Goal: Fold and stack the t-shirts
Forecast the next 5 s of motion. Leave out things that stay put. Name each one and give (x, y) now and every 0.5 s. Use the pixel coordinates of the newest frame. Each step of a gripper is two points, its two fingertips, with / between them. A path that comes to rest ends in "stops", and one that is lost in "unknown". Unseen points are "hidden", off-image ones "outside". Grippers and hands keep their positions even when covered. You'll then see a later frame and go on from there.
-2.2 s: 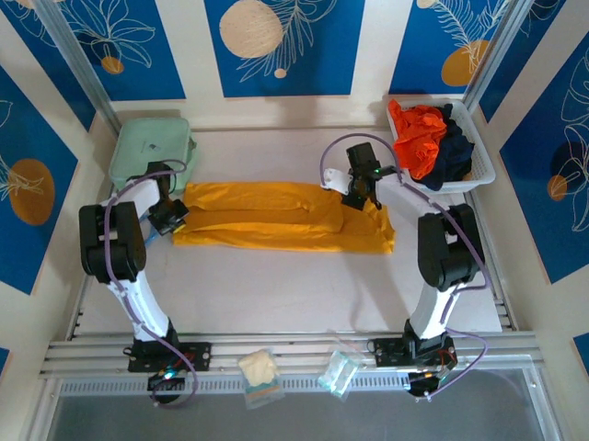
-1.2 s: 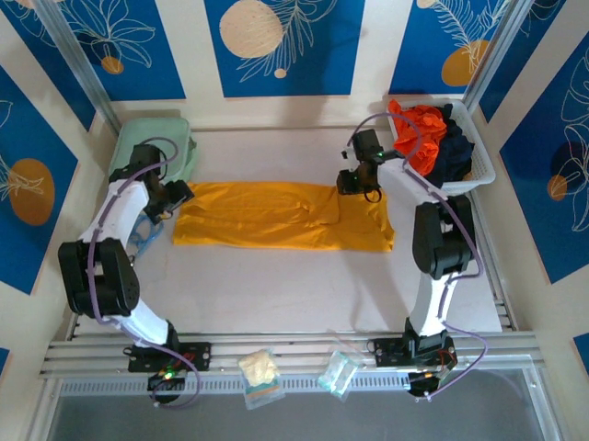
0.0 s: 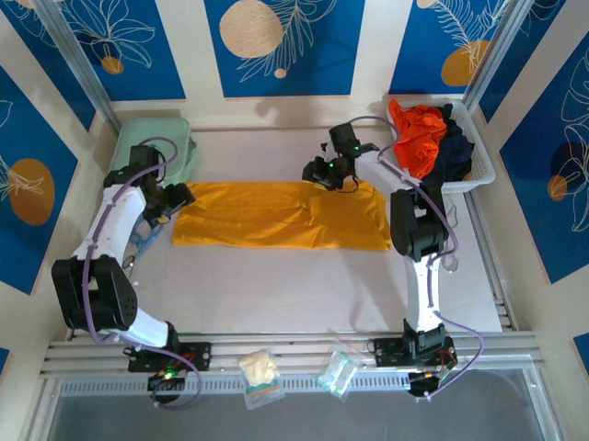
mustard yellow t-shirt: (283, 215) (283, 215) (283, 214) (281, 212) (280, 212) (282, 219) (282, 220) (282, 220) (297, 225) stops
robot's left gripper: (166, 218)/(189, 204) (198, 195)/(212, 191) (217, 199)/(218, 199) (212, 217)/(213, 217) (224, 245)/(227, 244) (249, 263)/(254, 261) (233, 250)/(238, 248) (235, 265)/(240, 264) (268, 283)/(272, 282) (266, 289)/(275, 285) (257, 197)/(292, 202)
robot's right gripper: (306, 181)/(316, 185) (323, 195)/(332, 198) (351, 231)/(351, 231) (347, 218)/(347, 219) (337, 184)/(338, 184) (329, 170)/(329, 170) (323, 205)/(323, 205) (317, 208)/(317, 208) (325, 197)/(325, 197) (323, 197)/(323, 197) (326, 145)/(329, 144)

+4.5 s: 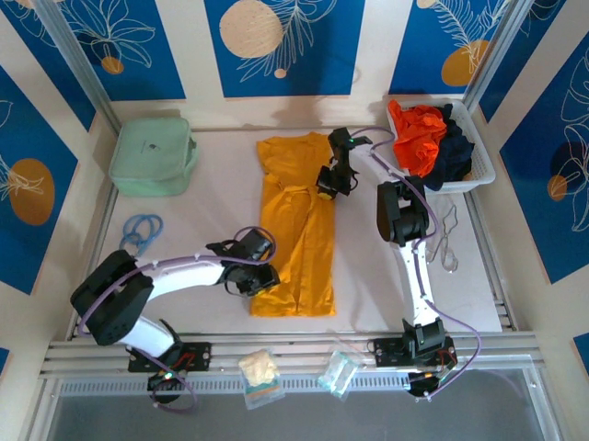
robot's left gripper: (265, 289)/(275, 285) (257, 195)/(292, 201) (266, 180)/(286, 215) (265, 261)/(252, 288) (258, 305)/(242, 319) (262, 312)/(246, 326) (261, 312)/(247, 324) (261, 305)/(249, 316) (259, 304)/(249, 314) (257, 308)/(248, 317) (257, 311)/(256, 311)
robot's right gripper: (323, 197)/(323, 197) (326, 146)/(330, 144) (342, 251)/(349, 223) (350, 311)/(338, 288) (346, 322)/(331, 304) (341, 318)/(328, 302) (335, 317)/(325, 304) (334, 317)/(325, 304) (334, 317)/(325, 304) (334, 316)/(325, 304) (328, 310)/(327, 309)

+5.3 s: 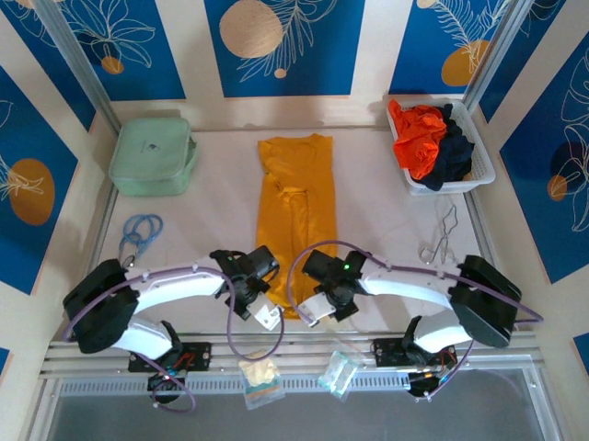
mustard yellow t-shirt: (295, 228) (300, 222) (300, 208) (300, 204) stops
robot's left gripper: (258, 307)/(258, 307) (258, 288)/(258, 289) (264, 229)/(264, 230) (265, 208)/(265, 208) (269, 203)/(269, 205) (261, 176)/(265, 192) (269, 207)/(264, 227) (266, 253)/(252, 271) (271, 249)/(256, 266) (267, 247)/(256, 262) (264, 251)/(257, 260)
robot's right gripper: (331, 310)/(331, 309) (335, 298)/(335, 298) (329, 229)/(329, 229) (329, 208)/(330, 208) (329, 206)/(330, 203) (331, 195)/(337, 187) (332, 223)/(330, 207) (343, 262)/(334, 248) (344, 262)/(334, 249) stops

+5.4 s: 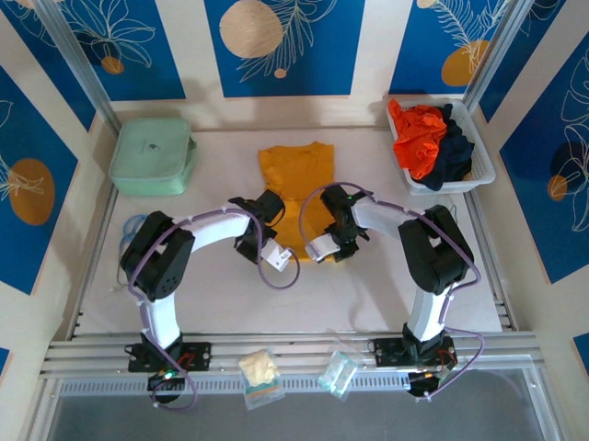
mustard yellow t-shirt: (298, 202) (299, 213) (301, 224) (300, 231) (300, 238) (299, 240) (299, 236) (297, 227) stops
robot's left gripper: (263, 255)/(263, 256) (263, 256)/(262, 256) (258, 256)/(258, 257) (244, 268)/(243, 269) (253, 237)/(252, 237) (256, 212)/(255, 212) (265, 201)/(265, 202) (266, 167)/(267, 187) (225, 110)/(248, 136) (190, 134)/(226, 151) (228, 207)/(253, 215)
robot's right gripper: (337, 259)/(333, 254) (339, 259)/(339, 259) (339, 271)/(339, 270) (341, 281)/(341, 280) (346, 252)/(346, 252) (338, 221)/(338, 221) (338, 216)/(337, 215) (336, 208)/(337, 195) (336, 157)/(359, 126) (349, 185)/(375, 184) (329, 233)/(350, 241)

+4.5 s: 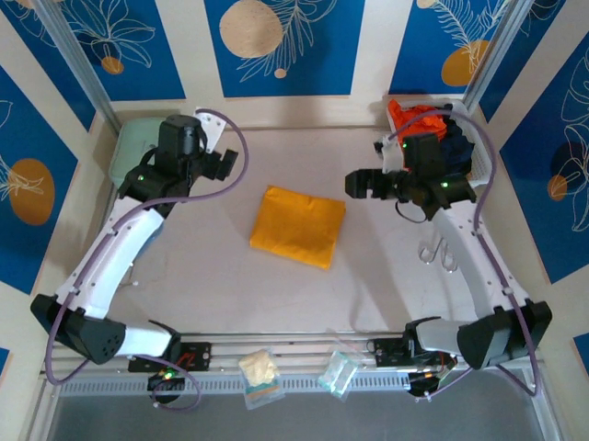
mustard yellow t-shirt: (297, 227) (297, 227) (297, 227) (297, 229) (297, 222) (297, 194) (297, 166) (297, 160) stops
robot's left gripper: (189, 133)/(226, 150) (227, 207)/(252, 215) (245, 216)/(268, 222) (262, 226)/(273, 229) (271, 227)/(273, 228) (271, 199)/(273, 199) (269, 170)/(271, 170) (268, 164)/(272, 164) (252, 156)/(277, 160) (229, 103)/(261, 110) (181, 161)/(219, 170)
robot's right gripper: (348, 183)/(375, 182) (330, 233)/(351, 241) (320, 237)/(340, 244) (326, 242)/(337, 246) (321, 235)/(322, 235) (324, 204)/(324, 204) (324, 171)/(324, 171) (324, 166)/(325, 166) (324, 149)/(343, 157) (341, 120)/(371, 127) (374, 187)/(409, 183)

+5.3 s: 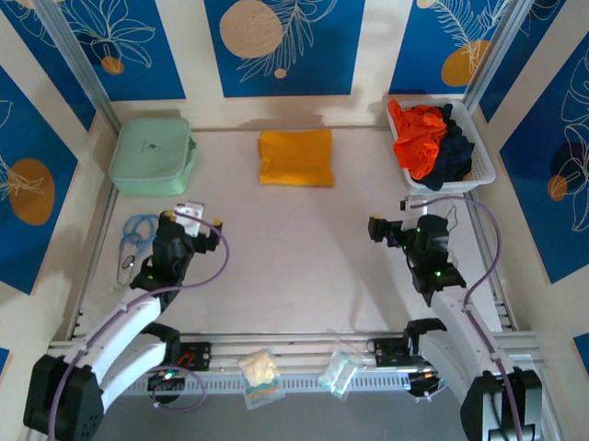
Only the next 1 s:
robot's left gripper: (177, 212)/(212, 219) (178, 218)/(210, 223) (175, 205)/(207, 208)
robot's right gripper: (377, 216)/(410, 214) (368, 222)/(398, 218) (373, 201)/(402, 199)

